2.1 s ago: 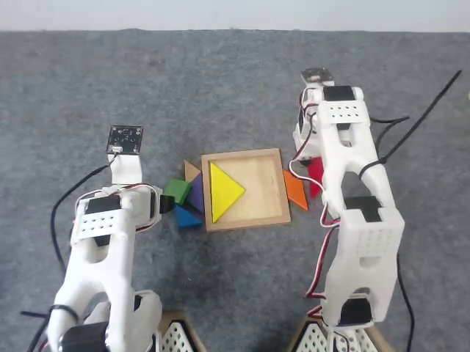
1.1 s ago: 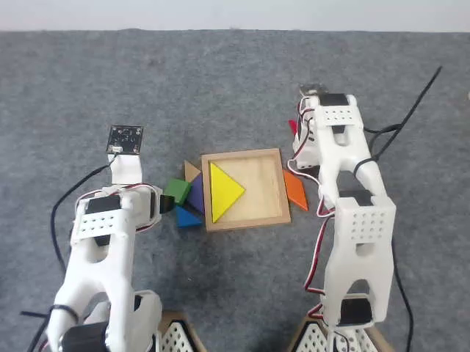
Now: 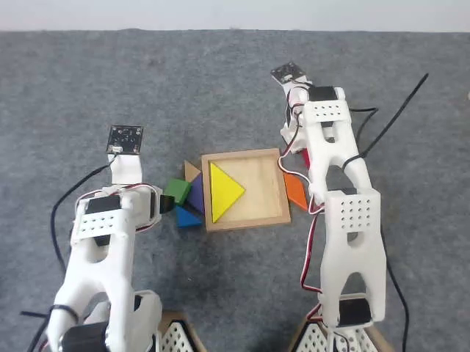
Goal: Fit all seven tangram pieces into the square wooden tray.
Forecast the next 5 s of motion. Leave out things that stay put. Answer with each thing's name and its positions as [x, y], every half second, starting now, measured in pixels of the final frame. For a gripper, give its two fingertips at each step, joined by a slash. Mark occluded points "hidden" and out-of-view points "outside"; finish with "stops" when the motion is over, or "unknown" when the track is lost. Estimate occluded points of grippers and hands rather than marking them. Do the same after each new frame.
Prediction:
red triangle: [316, 150] [316, 150] [321, 155] [324, 157] [326, 159] [328, 164] [330, 168] [327, 170] [325, 171] [324, 177] [324, 181]
right gripper: [313, 153]/[326, 147] [313, 153]/[327, 148] [306, 159]/[327, 152] [306, 154]/[328, 149] [309, 153]/[331, 148] [316, 162]/[335, 156] [322, 172]/[340, 164] [318, 174]/[336, 165] [313, 177]/[333, 167] [312, 174]/[334, 166] [311, 172]/[334, 167]

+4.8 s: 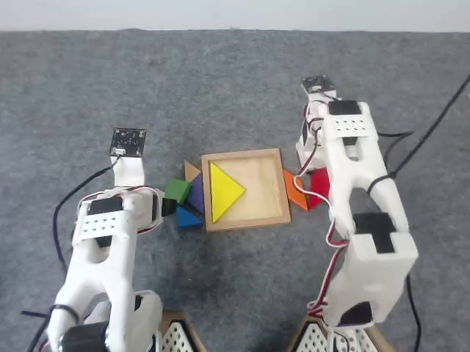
red triangle: [324, 181] [324, 181] [324, 181] [324, 181] [323, 180] [323, 179] [317, 171] [289, 164] [254, 170] [246, 169] [246, 169]
right gripper: [311, 171]/[335, 166] [311, 175]/[333, 169] [311, 178]/[332, 173] [311, 179]/[331, 174] [311, 175]/[331, 171] [311, 172]/[330, 168] [307, 162]/[325, 160] [281, 154]/[298, 156] [246, 156]/[261, 164] [241, 162]/[255, 167] [250, 179]/[264, 176]

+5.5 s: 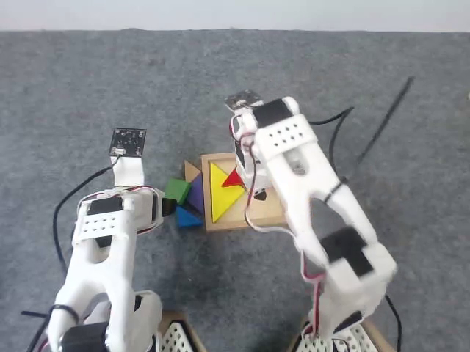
red triangle: [247, 169] [247, 169] [246, 165] [245, 159] [245, 158] [246, 165] [244, 168] [244, 168] [245, 168] [244, 168] [241, 167]
right gripper: [259, 196]/[273, 186] [261, 203]/[275, 194] [250, 195]/[263, 186] [242, 175]/[255, 167] [243, 165]/[256, 157] [246, 162]/[259, 155] [247, 164]/[260, 156] [245, 167]/[258, 161] [248, 167]/[262, 161] [259, 165]/[273, 159] [259, 175]/[273, 169]

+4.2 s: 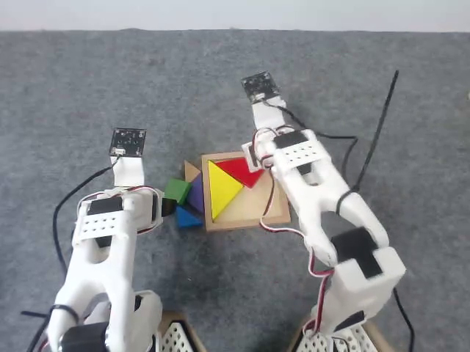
orange parallelogram: hidden hidden hidden [314, 188] hidden hidden [336, 187] [345, 185] [347, 184] [339, 184] [331, 185]
right gripper: [264, 160]/[278, 155] [255, 169]/[269, 163] [277, 182]/[291, 177] [302, 182]/[317, 179] [313, 180]/[328, 177] [320, 180]/[335, 177] [326, 185]/[341, 183] [337, 182]/[352, 182] [339, 178]/[354, 178] [330, 175]/[345, 175] [321, 172]/[336, 171]

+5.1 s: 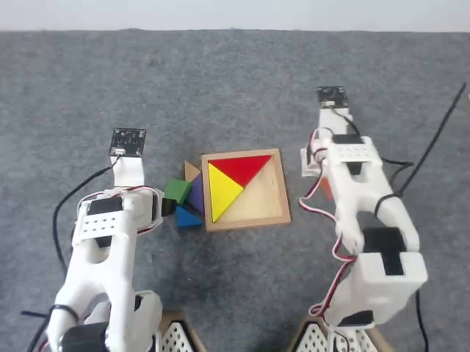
orange parallelogram: [330, 185] [343, 183] [352, 181] [346, 179] [348, 180] [360, 186] [378, 193] [380, 193] [379, 192] [377, 191] [328, 187]
right gripper: [320, 172]/[335, 171] [343, 171]/[358, 172] [364, 172]/[379, 175] [366, 177]/[380, 179] [336, 176]/[352, 176] [354, 179]/[371, 181] [372, 184]/[389, 188] [373, 184]/[389, 188] [370, 183]/[386, 187] [366, 183]/[383, 185] [320, 179]/[336, 178]

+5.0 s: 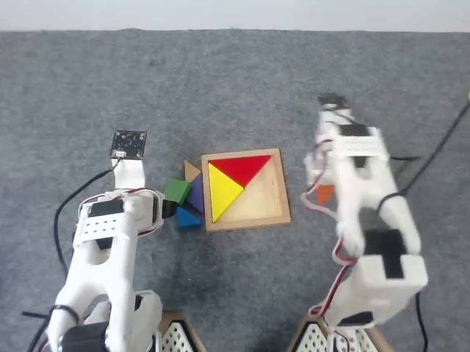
red triangle: [241, 167] [241, 167] [239, 166] [247, 165] stops
orange parallelogram: [328, 187] [269, 187] [264, 183] [269, 182] [272, 179] [274, 176] stops
square wooden tray: [245, 190] [245, 190] [245, 188] [252, 187] stops
yellow triangle: [222, 191] [222, 191] [222, 190] [229, 189] stops
left gripper: [150, 216]/[137, 216] [150, 216]/[137, 216] [150, 216]/[137, 216] [150, 216]/[137, 216] [150, 216]/[137, 216] [150, 216]/[137, 216] [150, 216]/[137, 216] [149, 211]/[135, 210] [148, 205]/[134, 205] [163, 187]/[150, 185] [175, 173]/[162, 169]
right gripper: [320, 179]/[336, 178] [260, 179]/[276, 176] [256, 175]/[272, 174] [257, 174]/[275, 172] [256, 175]/[273, 172] [254, 178]/[271, 172] [253, 180]/[269, 172] [275, 189]/[292, 182] [298, 198]/[314, 191] [313, 209]/[329, 203] [325, 218]/[341, 213]

